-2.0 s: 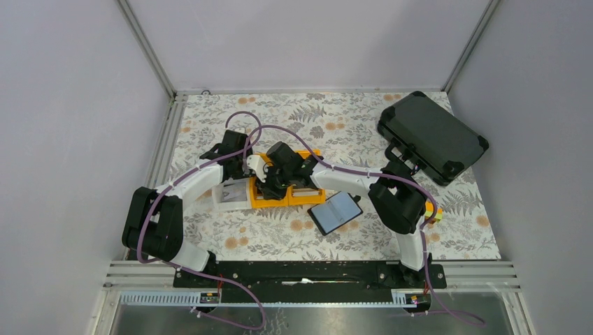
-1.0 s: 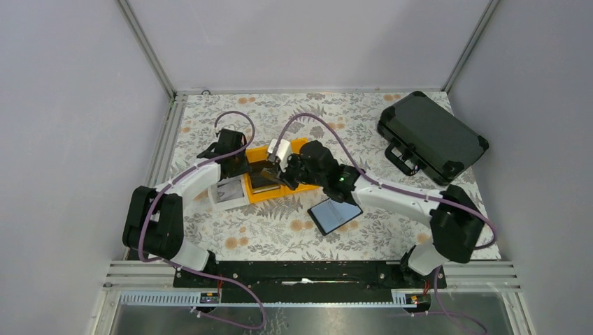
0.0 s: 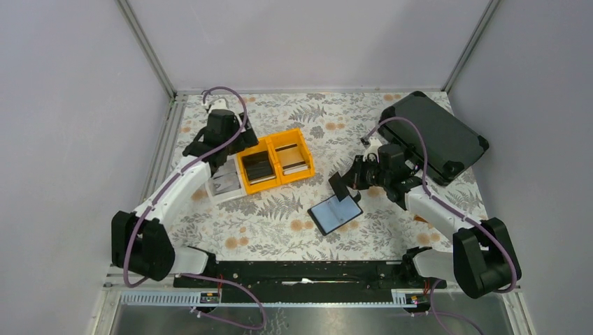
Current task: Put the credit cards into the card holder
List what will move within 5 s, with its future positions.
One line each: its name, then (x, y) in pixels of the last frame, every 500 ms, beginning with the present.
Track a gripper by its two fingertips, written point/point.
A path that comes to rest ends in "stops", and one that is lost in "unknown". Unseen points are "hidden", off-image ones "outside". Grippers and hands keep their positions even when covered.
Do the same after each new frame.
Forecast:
black credit card: (338, 186) (338, 207) (338, 208) (337, 210) stops
robot's left gripper: (232, 146)/(255, 137) (284, 190)/(303, 183) (306, 208)/(319, 202) (304, 216)/(316, 209) (308, 217)/(313, 214) (308, 214)/(312, 212) (307, 210)/(311, 208) stops
robot's right gripper: (340, 180)/(340, 180) (340, 200)/(340, 200) (339, 201)/(339, 201) (340, 204)/(340, 204) (336, 207)/(336, 207) (335, 206)/(335, 206) (336, 203)/(336, 203) (336, 202)/(336, 202) (336, 204)/(336, 204) (336, 206)/(343, 207) (336, 207)/(340, 208)

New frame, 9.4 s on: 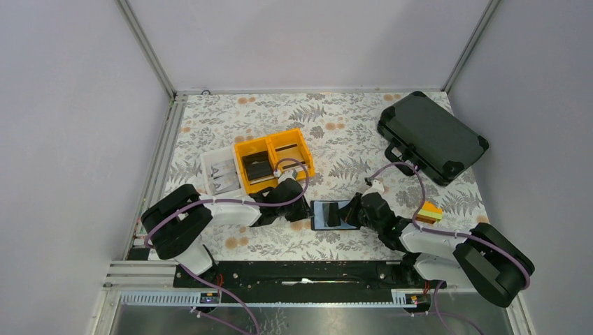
robot's left gripper: (311, 215)/(313, 214) (308, 217)/(314, 215) (306, 219)/(317, 216) (314, 221)/(319, 220) (309, 221)/(317, 219) (306, 219)/(315, 216) (309, 220)/(318, 217) (312, 218)/(320, 214) (315, 207)/(323, 204) stops
robot's right gripper: (338, 212)/(338, 212) (331, 213)/(333, 213) (332, 215)/(337, 217) (329, 215)/(332, 216) (324, 213)/(335, 215) (347, 194)/(369, 198) (352, 206)/(364, 208) (348, 207)/(355, 209) (335, 211)/(341, 213) (338, 204)/(351, 209) (334, 215)/(348, 219)

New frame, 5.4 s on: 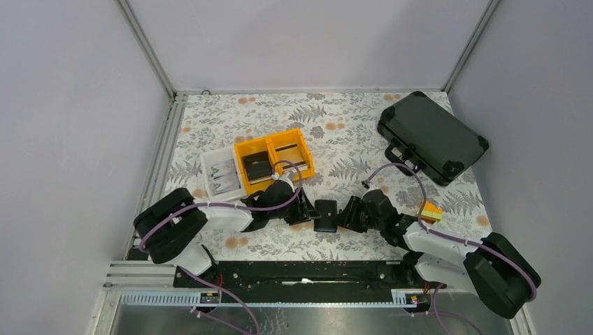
black card holder with blue lining: (325, 216) (323, 214) (324, 212) (327, 212) (325, 202) (323, 199) (323, 202) (322, 203) (324, 208) (316, 202) (311, 201)
robot's left gripper: (311, 218)/(320, 215) (314, 218)/(322, 215) (317, 216)/(322, 213) (321, 214)/(322, 213) (319, 201)/(320, 201) (314, 203)/(315, 204) (315, 207)/(315, 207) (315, 205)/(318, 207) (321, 208)/(321, 209) (312, 203)/(313, 203) (306, 201)/(307, 201)
robot's right gripper: (333, 221)/(339, 223) (333, 220)/(334, 220) (333, 219)/(333, 220) (333, 219)/(335, 220) (333, 195)/(347, 197) (326, 194)/(334, 192) (325, 193)/(327, 190) (325, 193)/(325, 192) (324, 197)/(324, 196) (327, 187)/(334, 181) (333, 194)/(338, 192)

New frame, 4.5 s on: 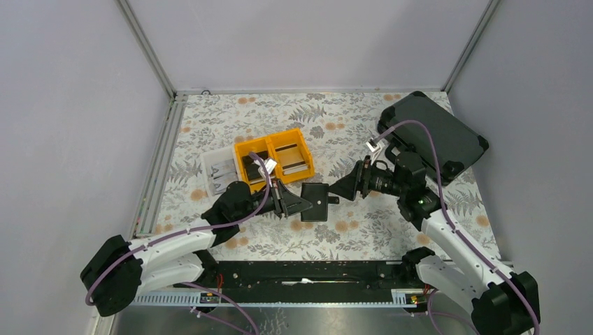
black card holder with blue lining: (315, 202) (311, 200) (309, 200) (309, 201) (309, 201) (307, 200) (305, 202) (304, 202) (304, 203) (302, 205) (299, 208)
robot's left gripper: (311, 203)/(312, 203) (306, 201)/(307, 201) (306, 201)/(307, 201) (305, 202)/(306, 202) (305, 202)/(306, 202) (304, 202)/(305, 202) (302, 204)/(303, 204) (302, 204)/(303, 204) (301, 204)/(303, 204) (299, 207)/(301, 206) (297, 208)/(299, 208)
robot's right gripper: (328, 188)/(335, 182) (333, 194)/(338, 192) (329, 196)/(332, 195) (330, 198)/(331, 197) (329, 200)/(329, 200) (326, 197)/(326, 197) (315, 202)/(315, 202) (312, 202)/(312, 202) (310, 203)/(310, 203) (307, 205)/(307, 205) (304, 207)/(304, 207)

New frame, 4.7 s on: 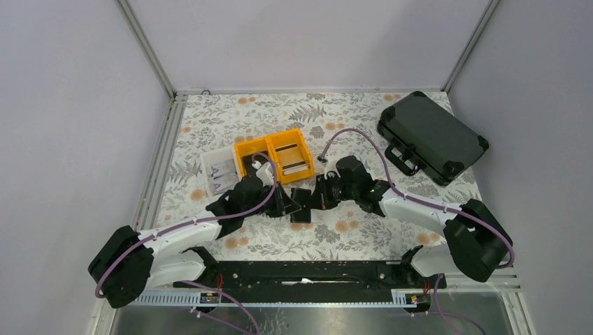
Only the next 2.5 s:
black card holder with blue lining: (301, 205) (297, 210) (294, 214) stops
robot's left gripper: (299, 207)/(300, 207) (295, 211)/(297, 211) (292, 216)/(294, 216) (290, 217)/(292, 217) (288, 216)/(290, 215) (277, 201)/(296, 198)
robot's right gripper: (306, 206)/(306, 206) (301, 210)/(301, 210) (297, 215)/(297, 215) (292, 217)/(292, 217) (290, 216)/(295, 214) (310, 193)/(327, 187)

